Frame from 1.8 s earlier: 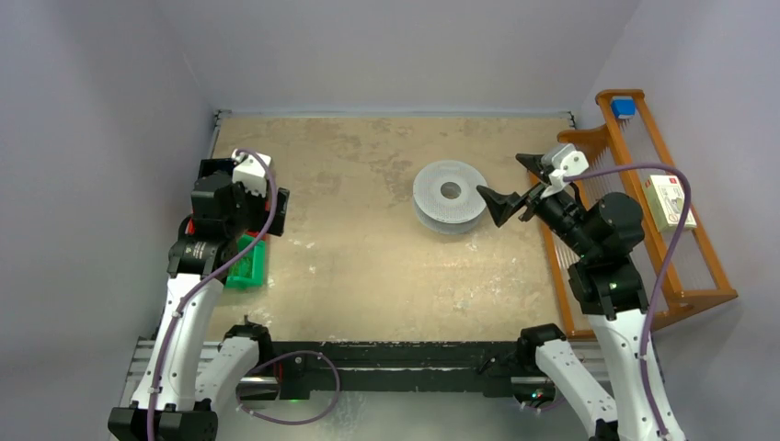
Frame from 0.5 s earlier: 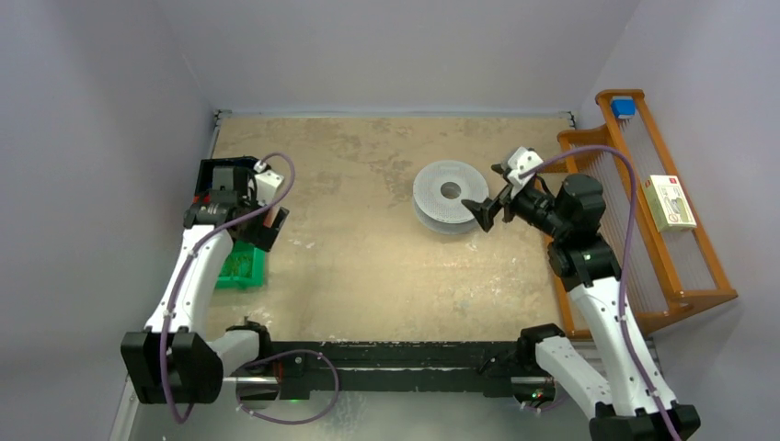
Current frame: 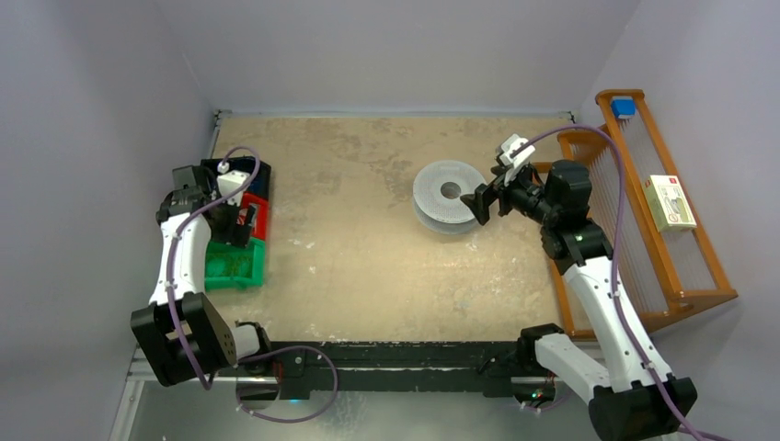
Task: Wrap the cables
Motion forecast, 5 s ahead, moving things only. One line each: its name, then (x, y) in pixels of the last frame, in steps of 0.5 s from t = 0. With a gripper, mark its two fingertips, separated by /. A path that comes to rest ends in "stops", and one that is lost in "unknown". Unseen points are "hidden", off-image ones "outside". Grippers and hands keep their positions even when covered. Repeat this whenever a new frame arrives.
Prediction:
thin green cable: (235, 264) (234, 261) (234, 261) (234, 261) (234, 261) (234, 261) (281, 190) (324, 131) (357, 173) (387, 214) (382, 217)
robot's left gripper: (215, 234)/(247, 242) (226, 230)/(242, 234) (225, 240)/(249, 246) (231, 252)/(252, 257) (240, 259)/(247, 261) (223, 254)/(225, 254) (234, 163)/(236, 163) (309, 85)/(312, 88) (365, 162)/(367, 165) (371, 208)/(380, 224) (375, 210)/(384, 226)
robot's right gripper: (463, 195)/(491, 169) (458, 203)/(486, 177) (457, 204)/(485, 179) (456, 206)/(484, 181) (457, 205)/(485, 180) (456, 205)/(484, 180) (455, 203)/(482, 177) (430, 180)/(451, 145) (407, 181)/(421, 142) (429, 187)/(450, 146) (440, 188)/(464, 152)

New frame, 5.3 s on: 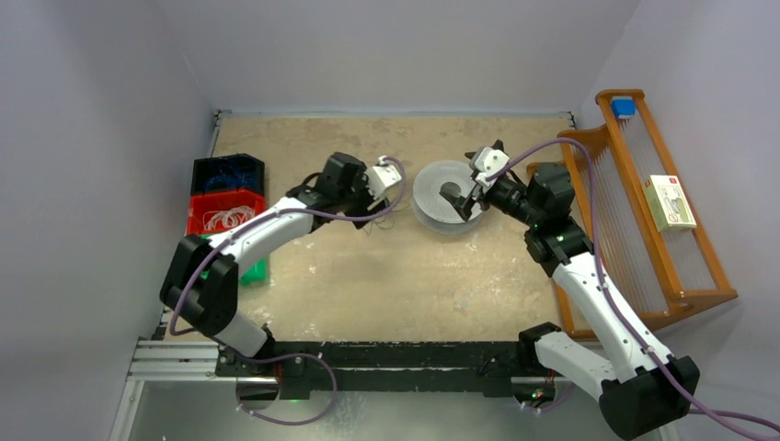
thin green cable: (380, 217) (380, 217) (380, 217) (380, 216) (375, 213) (372, 210) (372, 213) (373, 217) (373, 219) (373, 219) (364, 221)
robot's left gripper: (359, 192)/(373, 215) (354, 202)/(362, 227) (360, 222)/(369, 240) (364, 218)/(368, 223) (366, 209)/(367, 210) (365, 186)/(366, 187) (367, 199)/(367, 200) (368, 205)/(373, 213) (320, 177)/(340, 190) (331, 192)/(348, 206) (311, 187)/(331, 199)
robot's right gripper: (441, 190)/(465, 153) (441, 190)/(464, 154) (439, 192)/(462, 156) (439, 193)/(461, 158) (437, 194)/(458, 159) (422, 204)/(437, 165) (407, 214)/(418, 177) (404, 212)/(416, 178) (404, 208)/(418, 175) (400, 217)/(411, 186) (389, 241)/(395, 215)

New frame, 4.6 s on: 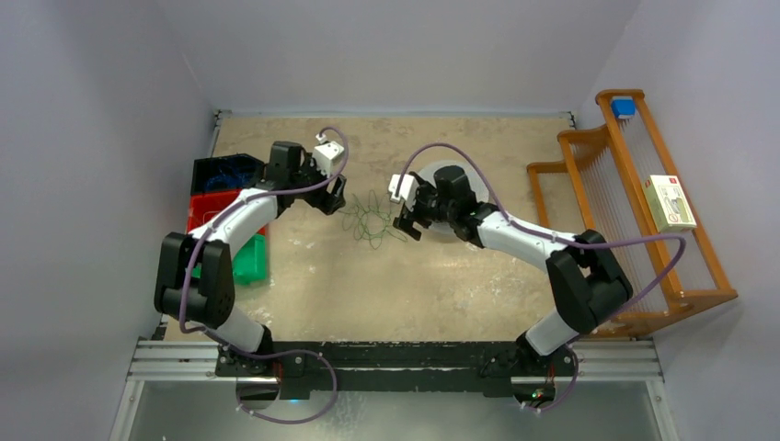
robot's left gripper: (326, 188)/(344, 203) (310, 190)/(330, 202) (305, 157)/(328, 172) (312, 113)/(337, 142) (358, 137)/(375, 168) (362, 138)/(381, 166) (366, 145)/(383, 170) (376, 160)/(389, 184) (383, 177)/(391, 195) (386, 184)/(395, 202) (391, 191)/(398, 209)
robot's right gripper: (394, 225)/(404, 195) (391, 234)/(398, 216) (377, 166)/(377, 166) (388, 98)/(388, 98) (385, 109)/(386, 109) (389, 103)/(390, 103) (396, 107)/(396, 107) (402, 103)/(402, 103) stops

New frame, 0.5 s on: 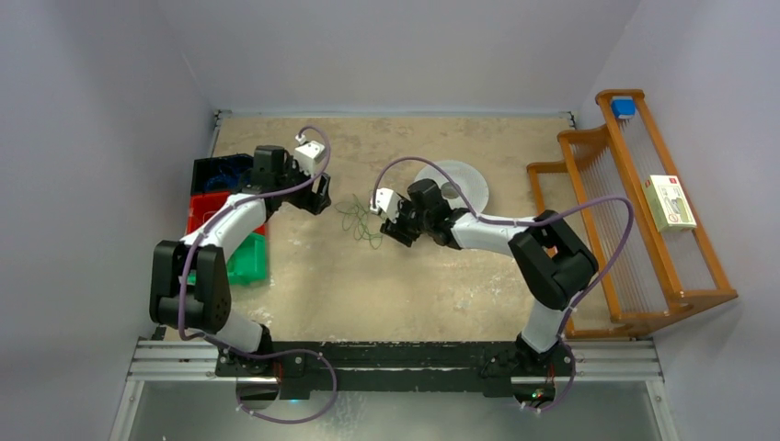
thin green cable: (361, 222) (362, 220) (364, 219) (366, 218) (367, 217) (369, 215) (370, 214) (372, 213) stops
robot's left gripper: (310, 190)/(330, 202) (305, 157)/(328, 172) (312, 113)/(337, 142) (358, 137)/(375, 168) (362, 138)/(381, 166) (366, 145)/(383, 170) (376, 160)/(389, 184) (383, 177)/(391, 195) (386, 184)/(395, 202) (391, 191)/(398, 209) (391, 192)/(396, 201)
robot's right gripper: (391, 234)/(398, 216) (377, 165)/(377, 165) (388, 99)/(388, 98) (385, 109)/(386, 109) (389, 103)/(390, 103) (396, 107)/(396, 107) (402, 103)/(402, 103) (404, 102)/(404, 102) (408, 98)/(408, 98) (403, 101)/(403, 101) (400, 104)/(400, 104)

